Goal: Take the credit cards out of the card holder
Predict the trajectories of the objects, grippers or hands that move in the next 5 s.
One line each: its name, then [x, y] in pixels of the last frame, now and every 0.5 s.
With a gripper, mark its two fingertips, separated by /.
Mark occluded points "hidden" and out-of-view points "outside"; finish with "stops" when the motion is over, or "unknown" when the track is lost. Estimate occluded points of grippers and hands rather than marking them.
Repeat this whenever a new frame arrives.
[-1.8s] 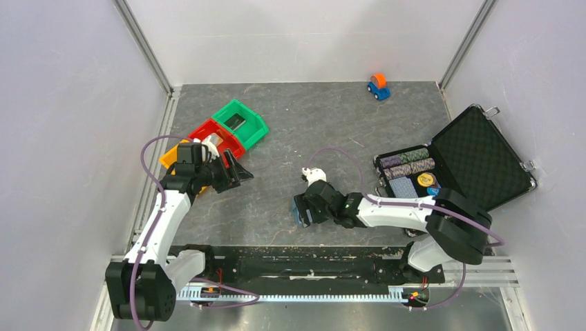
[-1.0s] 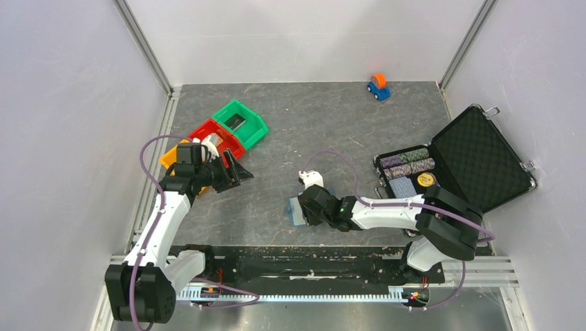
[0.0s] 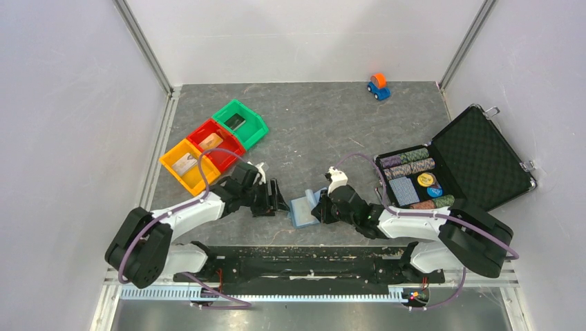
robot's left gripper: [275, 213]/[289, 210] [285, 211]/[291, 210] [289, 207]/[289, 207] stops
robot's right gripper: [312, 211]/[314, 211] [312, 211]/[314, 211] [323, 201]/[332, 199] [309, 199]/[320, 196] [299, 214]/[315, 207] [303, 216]/[315, 210] [316, 209]/[327, 205] [329, 199]/[339, 195] [305, 201]/[318, 195] [301, 216]/[315, 208] [303, 216]/[312, 211]

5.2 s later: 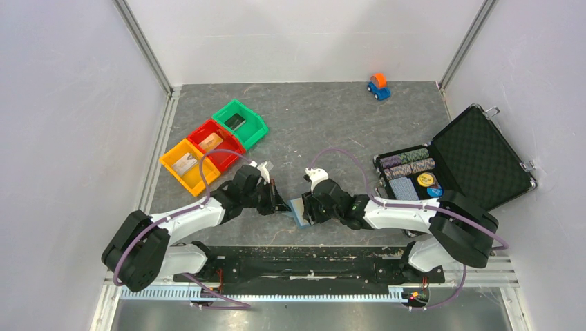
robot's left gripper: [290, 210]/[290, 210] [290, 210]/[290, 210] [290, 210]/[290, 210] [290, 210]/[290, 210] [290, 210]/[290, 210] [290, 210]/[290, 210] [289, 210]/[289, 210] [277, 209]/[277, 209] [274, 198]/[280, 196] [288, 200]/[294, 198] [297, 203]/[304, 201]
robot's right gripper: [304, 215]/[313, 210] [310, 213]/[317, 210] [301, 218]/[314, 210] [301, 219]/[313, 213] [307, 215]/[317, 209] [310, 209]/[321, 203] [316, 200]/[327, 194] [323, 192]/[335, 187] [311, 195]/[317, 192] [315, 204]/[320, 202] [317, 207]/[321, 206]

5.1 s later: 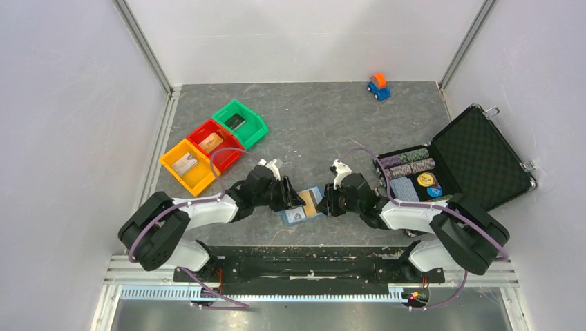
orange credit card: [309, 203] [309, 203] [309, 203] [309, 203] [306, 206] [303, 207] [301, 207] [299, 209] [293, 207] [284, 202] hidden
robot's left gripper: [298, 205]/[305, 203] [300, 204]/[306, 202] [305, 204]/[309, 203] [307, 204]/[307, 204] [303, 209]/[303, 209] [299, 208]/[299, 208] [300, 209]/[300, 209] [297, 211]/[297, 211] [290, 209]/[290, 209] [280, 209]/[280, 209] [279, 195]/[279, 195]
robot's right gripper: [317, 208]/[320, 207] [317, 208]/[320, 207] [317, 209]/[320, 208] [317, 209]/[320, 208] [317, 210]/[321, 209] [318, 210]/[321, 209] [318, 208]/[322, 207] [310, 206]/[313, 205] [310, 207]/[313, 206] [312, 207]/[316, 206] [306, 189]/[314, 188]

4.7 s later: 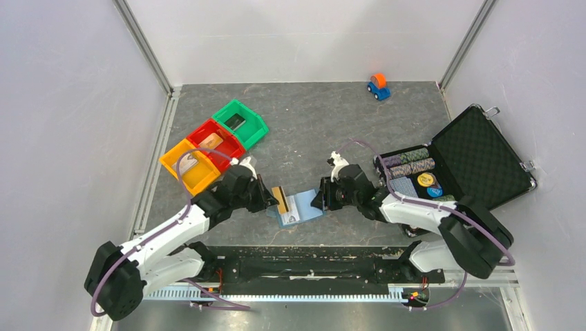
orange credit card: [280, 199] hidden hidden hidden hidden hidden hidden [303, 190] stops
robot's left gripper: [278, 202]/[278, 202] [279, 192]/[279, 192] [281, 197]/[281, 197] [286, 196]/[286, 196] [289, 199]/[289, 199] [290, 201]/[290, 201] [280, 193]/[293, 200] [272, 182]/[285, 184] [279, 186]/[292, 186] [290, 184]/[296, 183] [293, 183]/[293, 183]
robot's right gripper: [311, 203]/[317, 202] [307, 185]/[316, 184] [299, 175]/[312, 177] [293, 176]/[306, 180] [293, 180]/[303, 184] [300, 186]/[300, 186] [310, 184]/[310, 184] [312, 182]/[312, 182] [312, 181]/[312, 181] [315, 180]/[315, 180] [318, 184]/[319, 184]

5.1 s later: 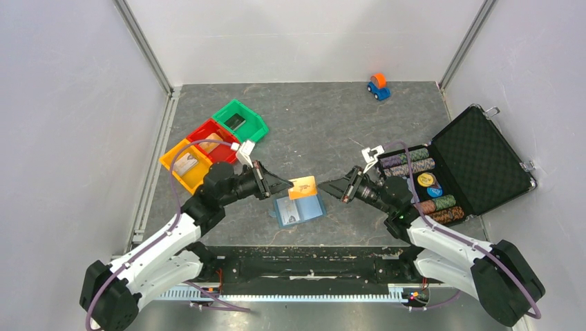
orange credit card: [302, 187] [272, 154] [223, 138] [213, 141] [211, 141] [211, 141] [211, 140] [211, 142] [211, 143] [211, 143] hidden
robot's left gripper: [292, 183]/[292, 183] [263, 151]/[263, 151] [217, 134]/[217, 134] [209, 136]/[209, 136] [205, 136]/[205, 136] [203, 131]/[203, 131] [204, 133]/[204, 133] [200, 130]/[202, 129] [199, 134]/[202, 130] [207, 127]/[215, 119] [255, 188]/[264, 185]
robot's right gripper: [318, 184]/[319, 183] [318, 193]/[327, 189] [318, 194]/[329, 189] [317, 194]/[329, 188] [318, 194]/[330, 188] [317, 191]/[330, 186] [317, 191]/[330, 186] [317, 190]/[331, 186] [317, 191]/[332, 186] [317, 193]/[333, 189] [319, 198]/[330, 196]

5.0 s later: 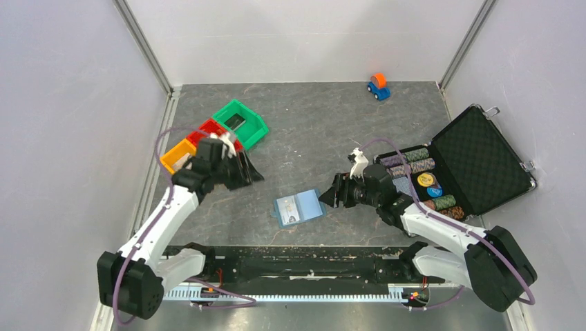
white credit card: [288, 210] [289, 210] [289, 210] [290, 210] [291, 209] [291, 209] [291, 209] [295, 210] [304, 208] [311, 201] [315, 197]
robot's left gripper: [252, 182]/[262, 178] [282, 202]/[284, 201] [280, 212]/[280, 212] [281, 212]/[281, 212] [282, 212]/[282, 212] [282, 212]/[282, 212] [282, 212]/[282, 212] [281, 212]/[281, 212] [281, 212]/[281, 212] [280, 211]/[282, 211] [278, 202]/[288, 199]
robot's right gripper: [319, 198]/[332, 196] [305, 205]/[309, 203] [300, 206]/[303, 205] [298, 211]/[303, 210] [296, 210]/[300, 209] [295, 211]/[299, 209] [298, 210]/[298, 210] [304, 209]/[304, 209] [311, 208]/[311, 208] [319, 200]/[319, 200] [322, 198]/[322, 198]

